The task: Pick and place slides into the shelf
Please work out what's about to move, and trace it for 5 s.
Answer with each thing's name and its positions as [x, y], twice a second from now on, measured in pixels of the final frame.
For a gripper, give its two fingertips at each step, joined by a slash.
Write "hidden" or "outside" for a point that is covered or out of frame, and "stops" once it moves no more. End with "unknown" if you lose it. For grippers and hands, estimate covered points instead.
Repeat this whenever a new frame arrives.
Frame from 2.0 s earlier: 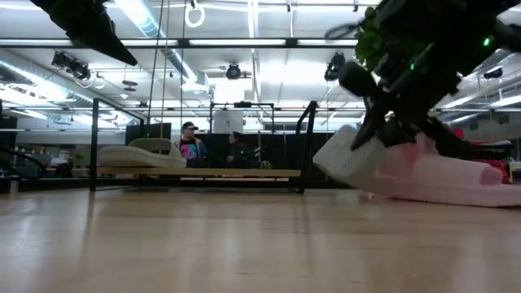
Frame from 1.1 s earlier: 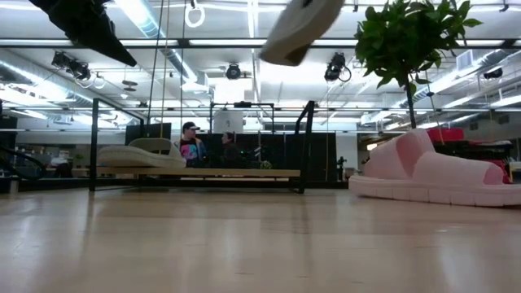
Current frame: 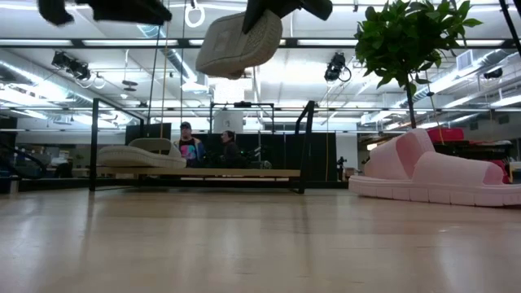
beige slide sandal: [239, 43] [237, 41] [233, 35] [222, 29] [207, 21] [215, 21] [222, 21] [228, 20] [239, 24] [245, 25] [254, 43]
robot's left gripper: [172, 20]/[167, 24] outside outside [157, 0]/[158, 3] [158, 2]/[159, 7] outside outside outside outside [216, 3]/outside [229, 22]/outside
robot's right gripper: [246, 32]/[252, 35] [245, 27]/[250, 31] [242, 31]/[248, 34] [220, 22]/[225, 25] [210, 16]/[215, 20] [221, 18]/[226, 21] [228, 15]/[233, 17] [235, 19]/[240, 20] [246, 25]/[250, 25] [246, 25]/[251, 24] [250, 41]/[253, 39]

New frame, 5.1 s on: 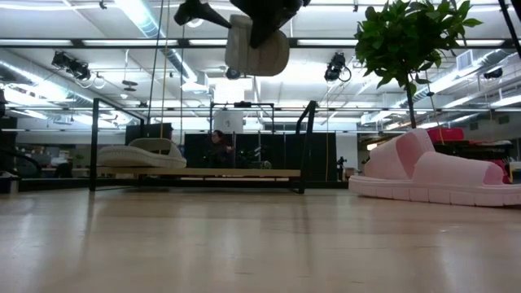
beige slide sandal: [256, 48] [243, 43] [231, 39] [224, 36] [227, 37] [230, 38] [235, 42] [234, 45] [203, 51] [235, 0] [238, 0]
robot's left gripper: [229, 28]/[247, 1] [228, 31]/[244, 8] outside outside [187, 26]/[200, 10] [200, 25]/[215, 6] [215, 22]/[219, 16] [212, 25]/[213, 23] [198, 24]/[198, 23] outside outside
robot's right gripper: [252, 43]/[254, 41] [254, 41]/[256, 39] [251, 34]/[253, 32] [249, 42]/[250, 40] [250, 43]/[252, 41] [252, 43]/[254, 40] [255, 44]/[257, 41] [258, 52]/[262, 45] [272, 30]/[277, 22] outside outside

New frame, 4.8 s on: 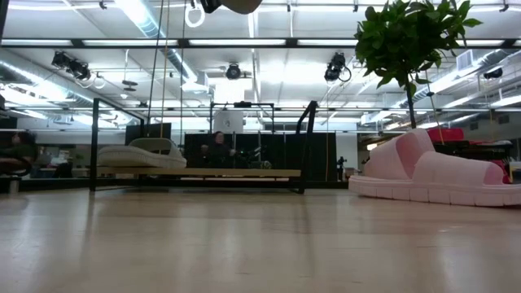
beige slide sandal: [237, 0] [239, 0] [235, 0] [232, 6] [229, 22] [226, 38] [222, 59] [216, 90] [213, 114] [212, 134] [207, 143]
robot's right gripper: outside outside outside outside outside [250, 29]/[252, 26] [221, 57]/[223, 53] [222, 92]/[225, 88] [219, 122]/[222, 118] [220, 137]/[223, 134] [212, 146]/[215, 144]

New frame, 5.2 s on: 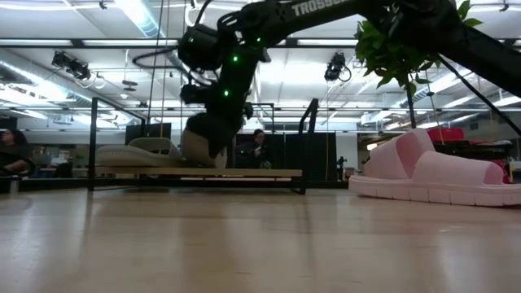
beige slide sandal: [205, 145] [210, 144] [214, 142] [216, 141] [217, 141] [211, 143] [199, 148] [194, 153] stops
beige slide sandal: [142, 155] [148, 155] [154, 155] [154, 155] [154, 155] [153, 154] [148, 154] stops
black-framed wooden shelf: [202, 160] [208, 160] [212, 160] [212, 160] [212, 160] [211, 160] [206, 160] stops
robot's right gripper: [211, 160]/[214, 158] [223, 160]/[225, 157] [226, 148]/[228, 144] [234, 137]/[234, 132] [235, 139]/[235, 135] [224, 150]/[224, 146] [210, 159]/[212, 149] [206, 165]/[207, 155] [206, 137]/[208, 128] [201, 131]/[205, 127] [181, 122]/[184, 124]

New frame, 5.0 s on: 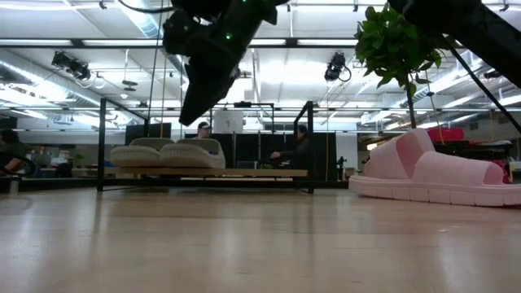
robot's right gripper: [181, 122]/[184, 124] [176, 122]/[177, 124] [174, 143]/[174, 143] [177, 153]/[178, 153] [195, 121]/[195, 121] [280, 66]/[280, 66] [376, 87]/[376, 87] [496, 150]/[493, 150] outside/[505, 158] outside/[501, 154] [517, 160]/[491, 155]

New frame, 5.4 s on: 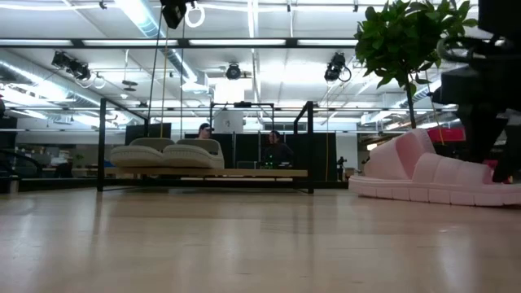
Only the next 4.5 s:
pink slide sandal: [446, 182] [443, 182] [441, 182] [440, 182] [440, 182] [434, 181] [420, 139] [405, 88] [305, 39] [269, 42]
robot's left gripper: outside outside outside outside outside [205, 1]/outside [205, 2]/outside [204, 4]/outside [201, 9]/[199, 4] [199, 19]/[198, 15]
robot's right gripper: [496, 182]/[470, 169] [472, 171]/[471, 171] [448, 66]/[447, 67] [467, 133]/[444, 131] [477, 179]/[437, 162] [445, 172]/[429, 160] [439, 153]/[439, 152] [410, 18]/[410, 18] outside [281, 16]/[281, 16]

